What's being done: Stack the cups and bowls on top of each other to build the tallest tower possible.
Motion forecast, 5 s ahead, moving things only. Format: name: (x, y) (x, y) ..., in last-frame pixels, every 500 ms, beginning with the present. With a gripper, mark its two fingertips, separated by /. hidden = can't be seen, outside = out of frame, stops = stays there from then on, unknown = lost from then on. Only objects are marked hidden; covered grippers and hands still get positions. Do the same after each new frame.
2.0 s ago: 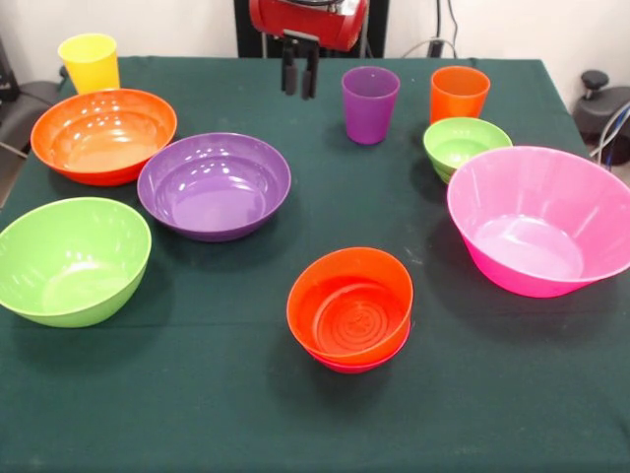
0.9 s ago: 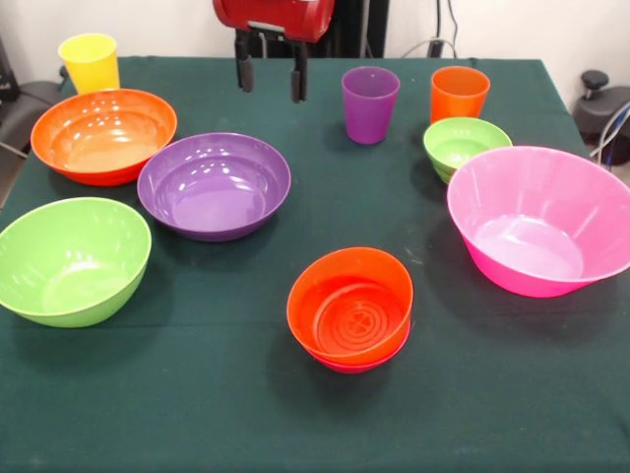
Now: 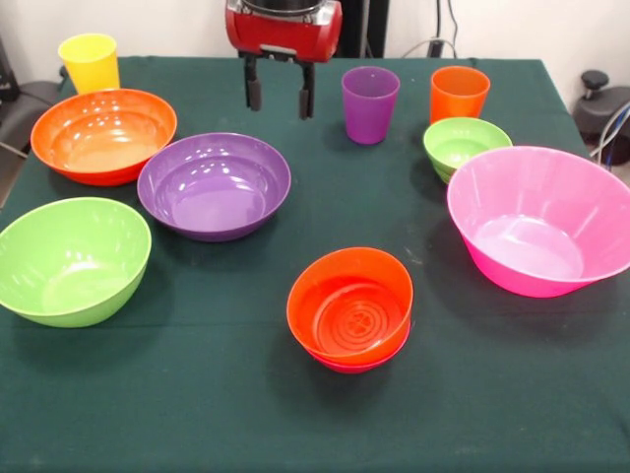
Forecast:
robot gripper: (255, 109)/(304, 118) (268, 131)/(317, 137) (267, 132)/(316, 138) (267, 138)/(315, 142) (269, 149)/(316, 153) (268, 161)/(315, 165) (254, 180)/(302, 183) (248, 194)/(294, 196) (250, 197)/(296, 199) (264, 208)/(313, 210) (279, 215)/(328, 217)

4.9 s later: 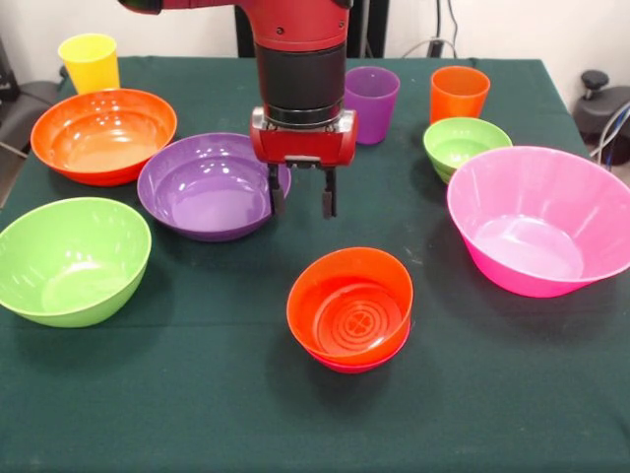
robot gripper: (279, 215)/(328, 217) (279, 218)/(327, 220) (283, 222)/(331, 225) (285, 225)/(333, 228) (283, 223)/(331, 226) (309, 211)/(361, 213) (344, 194)/(399, 195) (368, 178)/(422, 179) (379, 172)/(432, 174) (388, 163)/(440, 165) (397, 153)/(447, 155)

